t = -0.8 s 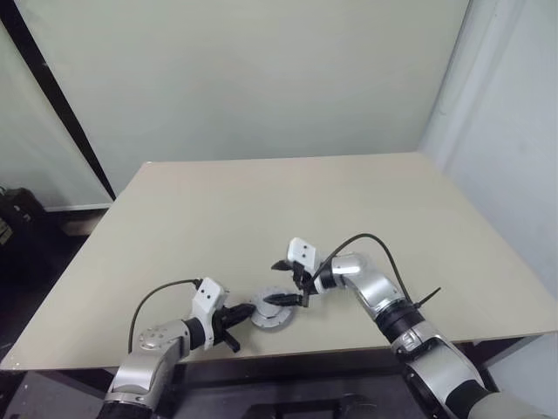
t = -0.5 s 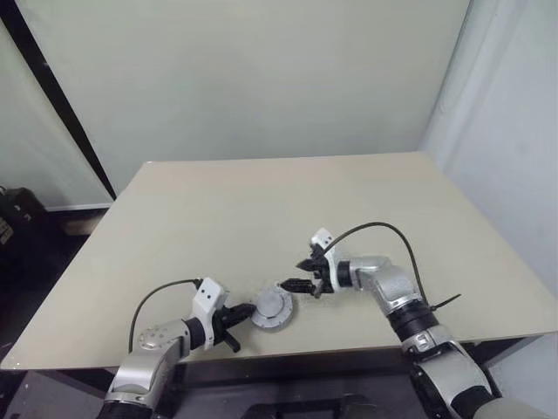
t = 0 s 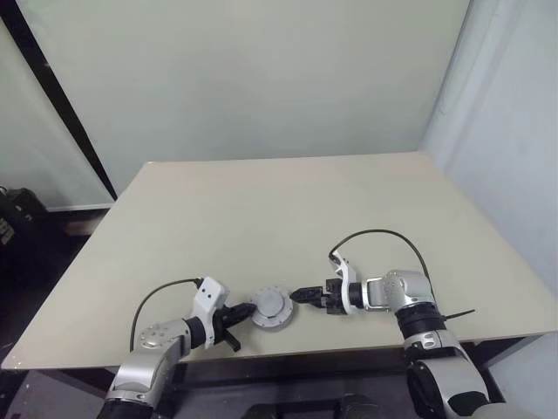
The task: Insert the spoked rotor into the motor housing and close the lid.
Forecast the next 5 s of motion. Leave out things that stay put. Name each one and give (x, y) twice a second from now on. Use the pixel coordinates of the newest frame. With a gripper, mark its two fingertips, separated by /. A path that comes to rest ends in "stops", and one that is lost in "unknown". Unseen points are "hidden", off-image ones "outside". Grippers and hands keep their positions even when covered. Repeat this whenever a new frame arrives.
round gray motor housing: (272, 309) (272, 309) (268, 309) (265, 308) (258, 306) (254, 297) (248, 291) (235, 281) (207, 273) (175, 279) (167, 287)
left gripper: (256, 306)/(251, 312) (256, 306)/(251, 312) (252, 307)/(247, 312) (242, 297)/(246, 301) (236, 274)/(234, 280) (248, 281)/(244, 290) (251, 282)/(246, 292) (235, 273)/(232, 283) (208, 264)/(207, 274) (178, 270)/(179, 280) (177, 275)/(182, 287)
right gripper: (289, 296)/(296, 299) (276, 298)/(290, 306) (280, 301)/(287, 306) (279, 302)/(284, 307) (275, 301)/(279, 306) (271, 293)/(275, 300) (271, 288)/(276, 293) (274, 284)/(286, 281) (279, 292)/(295, 274) (282, 306)/(296, 277) (286, 306)/(301, 278)

